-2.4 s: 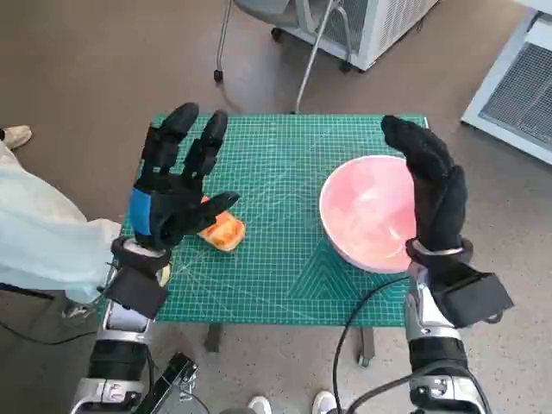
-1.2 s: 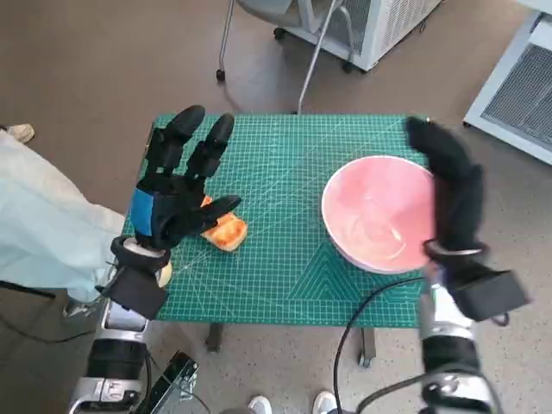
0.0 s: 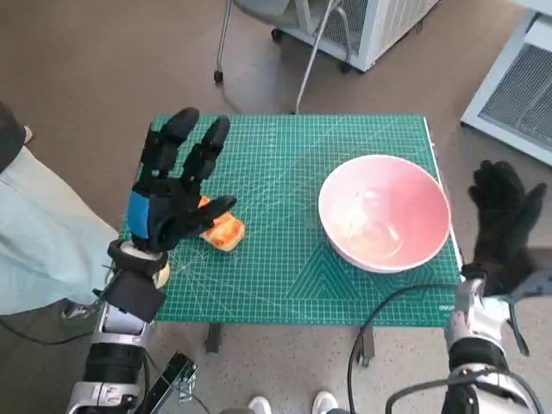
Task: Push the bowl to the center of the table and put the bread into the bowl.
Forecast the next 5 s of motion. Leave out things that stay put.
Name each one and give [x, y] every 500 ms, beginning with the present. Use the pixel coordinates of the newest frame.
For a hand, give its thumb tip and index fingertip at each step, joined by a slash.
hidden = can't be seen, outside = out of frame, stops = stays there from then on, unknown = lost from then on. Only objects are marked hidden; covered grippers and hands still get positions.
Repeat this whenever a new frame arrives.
pink bowl: [385, 214] [379, 214] [364, 211] [337, 202] [323, 197] [319, 196] stops
hand on the left: [235, 199]/[224, 117] [228, 201]/[217, 119] [221, 204]/[209, 121] [211, 208]/[198, 126] [203, 210]/[186, 131] [195, 210]/[180, 133] [190, 206]/[181, 129] [193, 206]/[198, 130] [198, 225]/[224, 152] [198, 237]/[233, 170] [198, 243]/[236, 183]
hand on the right: [544, 185]/[504, 162] [516, 178]/[475, 161] [492, 169]/[452, 154] [478, 157]/[437, 138] [465, 150]/[423, 131] [469, 142]/[428, 124] [477, 136]/[430, 113] [485, 142]/[425, 107] [484, 164]/[415, 121] [485, 170]/[412, 125] [488, 169]/[414, 124]

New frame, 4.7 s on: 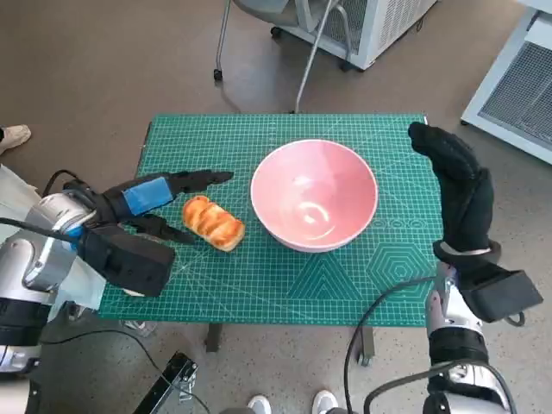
long striped bread: [214, 223] [215, 222] [216, 222] [212, 218] [204, 211] [201, 197] [214, 151] [236, 144] [265, 162] [294, 180] [297, 200]
hand on the left: [196, 241]/[233, 175] [199, 244]/[238, 189] [202, 248]/[244, 202] [201, 243]/[240, 206] [197, 234]/[231, 203] [196, 218]/[227, 190] [209, 177]/[242, 143] [230, 170]/[265, 136] [256, 185]/[295, 158] [282, 201]/[324, 179] [274, 194]/[329, 165]
hand on the right: [486, 169]/[413, 124] [489, 169]/[415, 123] [492, 170]/[417, 123] [493, 171]/[417, 124] [491, 172]/[415, 125] [490, 174]/[414, 127] [492, 176]/[415, 128] [496, 180]/[419, 131] [501, 185]/[424, 134] [506, 190]/[429, 137] [508, 190]/[430, 138]

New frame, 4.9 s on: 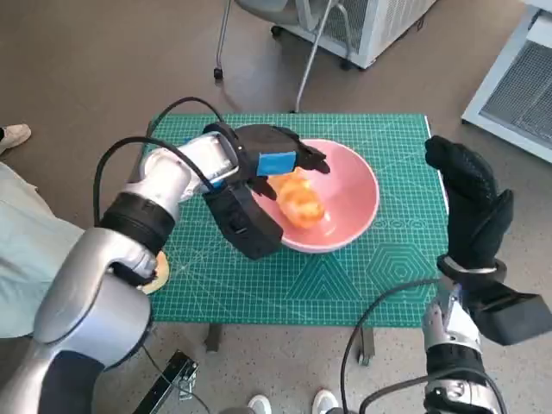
long striped bread: [296, 198] [300, 208] [304, 207] stops
round bread bun: [144, 270] [144, 270] [144, 270] [144, 270] [144, 270] [144, 270] [144, 270] [144, 270] [145, 267] [149, 215] [176, 166]
hand on the left: [276, 198]/[329, 171] [268, 180]/[333, 141] [178, 191]/[241, 143] [156, 224]/[215, 171] [135, 257]/[190, 198] [120, 286]/[172, 224] [132, 296]/[183, 247] [141, 296]/[189, 259] [147, 289]/[179, 274] [155, 238]/[180, 226] [181, 193]/[207, 183]
hand on the right: [509, 191]/[431, 138] [502, 190]/[423, 137] [498, 187]/[417, 136] [495, 183]/[413, 135] [491, 180]/[409, 134] [490, 176]/[407, 132] [496, 175]/[412, 131] [505, 174]/[419, 128] stops

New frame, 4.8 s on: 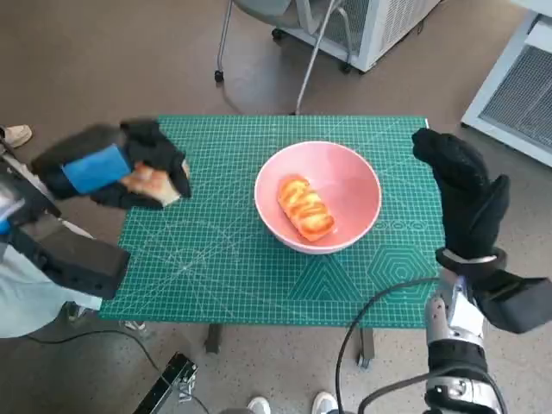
round bread bun: [158, 179] [204, 146] [289, 150] [336, 183] [336, 186] [338, 190] [342, 194] stops
hand on the left: [163, 206]/[187, 195] [209, 174]/[235, 165] [287, 176]/[316, 171] [332, 205]/[361, 201] [328, 205]/[367, 179] [336, 197]/[376, 152] [361, 178]/[389, 115] [307, 157]/[323, 92] [271, 147]/[281, 79] [264, 151]/[276, 80] [258, 154]/[271, 80]
hand on the right: [505, 176]/[419, 131] [506, 176]/[420, 131] [511, 179]/[423, 132] [515, 184]/[430, 135] [517, 186]/[432, 137] [517, 186]/[432, 136] [517, 179]/[429, 129] [519, 158]/[428, 105] [515, 140]/[422, 86] [503, 126]/[409, 77] [493, 116]/[398, 69]

